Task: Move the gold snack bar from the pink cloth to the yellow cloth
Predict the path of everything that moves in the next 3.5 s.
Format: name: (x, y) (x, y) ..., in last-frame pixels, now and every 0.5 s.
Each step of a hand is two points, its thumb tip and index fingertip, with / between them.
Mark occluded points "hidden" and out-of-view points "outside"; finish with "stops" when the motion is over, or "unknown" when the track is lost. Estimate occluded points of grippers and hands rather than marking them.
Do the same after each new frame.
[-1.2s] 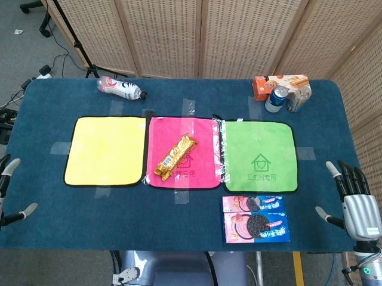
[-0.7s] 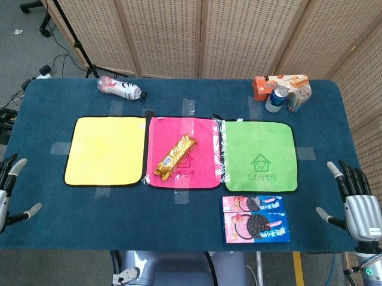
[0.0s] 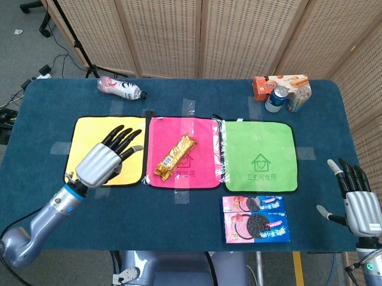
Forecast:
gold snack bar: (176, 157) (176, 157) (176, 157) (176, 157) (159, 154) (138, 151) (115, 147) (112, 147)
left robot hand: (120, 166)/(143, 148) (168, 167)/(184, 151) (181, 168)/(201, 155) (178, 165)/(195, 157) (160, 162)/(174, 153) (138, 158)/(151, 148) (114, 151)/(126, 137) (106, 140)/(115, 120)
right robot hand: (318, 206)/(329, 160) (321, 203)/(333, 157) (327, 198)/(343, 153) (332, 197)/(350, 152) (331, 198)/(348, 153) (329, 199)/(346, 154) (327, 200)/(343, 155) (324, 201)/(339, 155)

